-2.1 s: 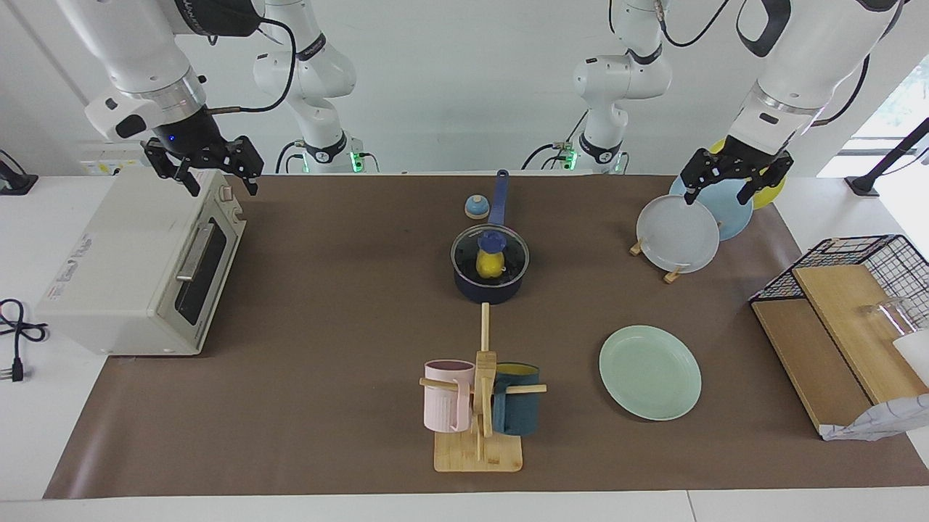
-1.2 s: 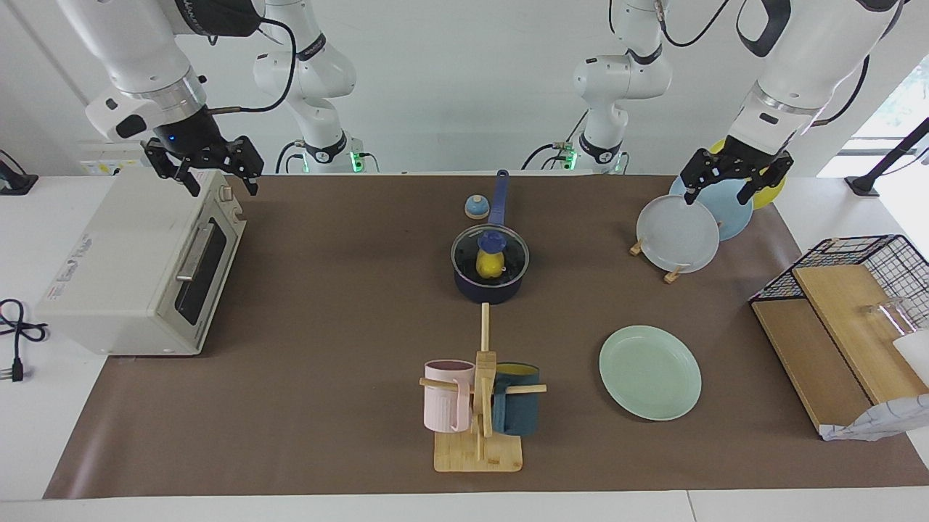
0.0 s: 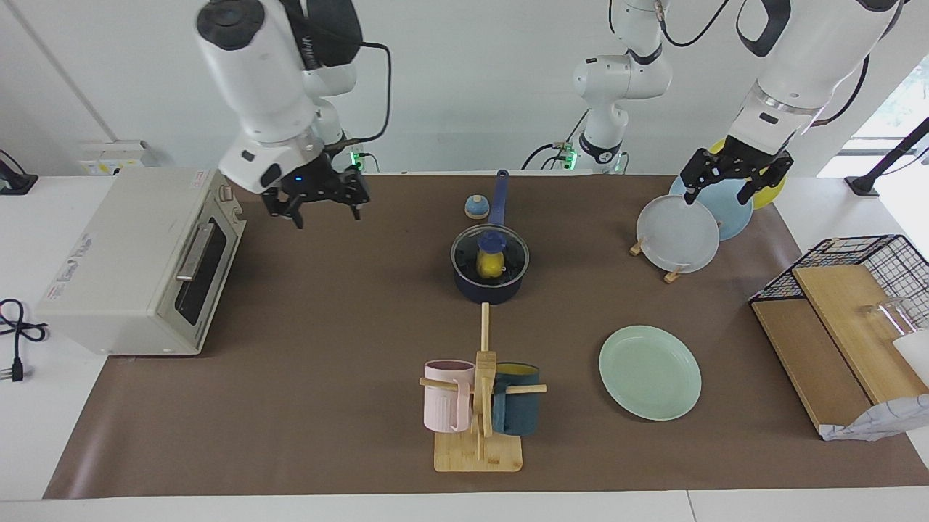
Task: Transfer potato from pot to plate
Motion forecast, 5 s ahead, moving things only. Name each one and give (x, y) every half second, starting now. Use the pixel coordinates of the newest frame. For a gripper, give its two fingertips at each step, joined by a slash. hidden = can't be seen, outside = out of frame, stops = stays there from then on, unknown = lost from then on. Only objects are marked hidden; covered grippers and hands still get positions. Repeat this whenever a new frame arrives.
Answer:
glass lid with blue knob: (489, 255) (489, 255) (489, 255) (489, 255) (489, 255) (490, 255) (491, 255) (490, 255) (483, 255) (381, 294) (309, 319)
robot's left gripper: (692, 200)/(742, 199) (692, 200)/(742, 199) (692, 200)/(742, 199) (692, 200)/(742, 199) (692, 200)/(741, 199) (691, 200)/(741, 199) (691, 200)/(741, 199) (691, 200)/(741, 199) (690, 200)/(740, 199) (667, 198)/(717, 200) (556, 180)/(601, 180)
robot's right gripper: (304, 224)/(356, 217) (441, 234)/(489, 229) (471, 240)/(514, 237) (470, 247)/(511, 243) (473, 247)/(512, 242) (475, 249)/(512, 243) (478, 252)/(510, 246) (480, 252)/(507, 247) (454, 251)/(484, 246) (352, 293)/(384, 284) (293, 314)/(324, 306)

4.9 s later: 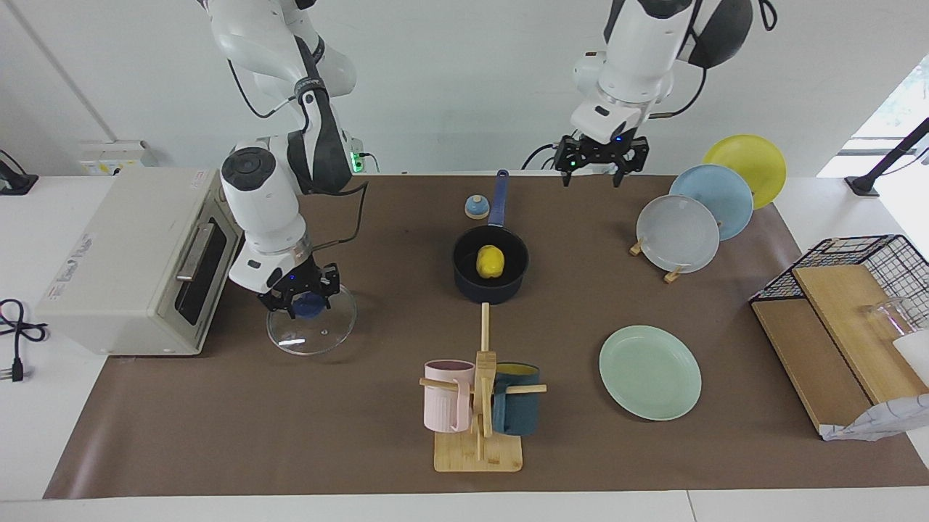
glass lid with blue knob: (311, 319) (293, 315) stops
yellow potato: (491, 261) (491, 261) (491, 261) (491, 261) (491, 261) (491, 261) (490, 262) (485, 265) (487, 265) (498, 263) (529, 258)
robot's left gripper: (568, 182)/(615, 182) (501, 211)/(541, 209) (481, 240)/(518, 235) (474, 249)/(510, 243) (469, 253)/(504, 246) (465, 250)/(500, 244) (466, 251)/(501, 245) (470, 252)/(496, 248) (474, 252)/(494, 249) (485, 251)/(505, 247) (528, 237)/(551, 233)
robot's right gripper: (294, 315)/(325, 307) (276, 311)/(306, 304) (272, 313)/(307, 304) (283, 313)/(327, 302) (257, 251)/(307, 242) (250, 208)/(301, 201) (248, 197)/(299, 191) (247, 196)/(298, 190) (240, 193)/(291, 188) (235, 193)/(287, 188) (233, 201)/(284, 196)

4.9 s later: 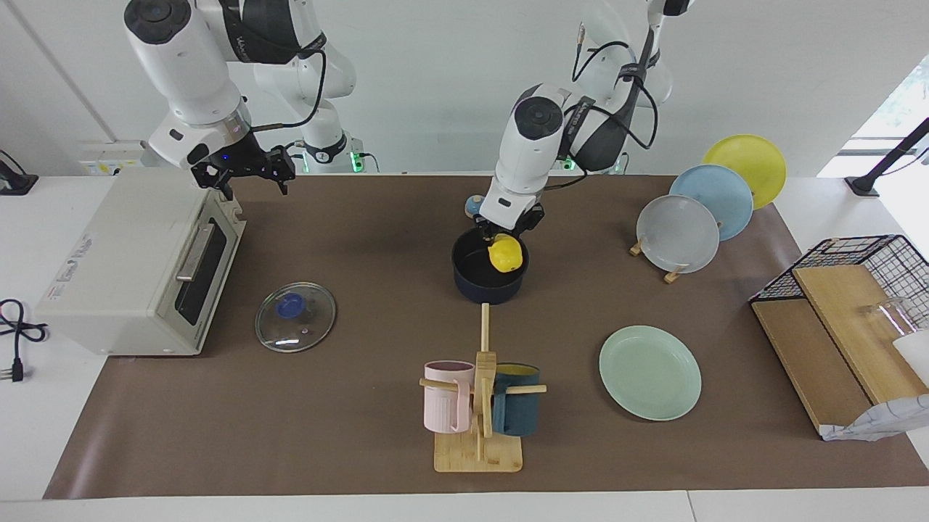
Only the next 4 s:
yellow potato: (505, 252) (605, 276) (652, 344) (650, 365) stops
robot's left gripper: (504, 236)/(526, 232) (610, 269)/(634, 267) (640, 335)/(663, 333) (637, 346)/(659, 345) (634, 346)/(665, 344) (665, 326)/(709, 323) (703, 238)/(752, 234) (683, 222)/(729, 220) (685, 209)/(733, 207)
robot's right gripper: (231, 200)/(281, 194) (221, 196)/(273, 191) (221, 196)/(273, 191) (220, 196)/(272, 191) (217, 196)/(269, 192) (210, 195)/(262, 192) stops

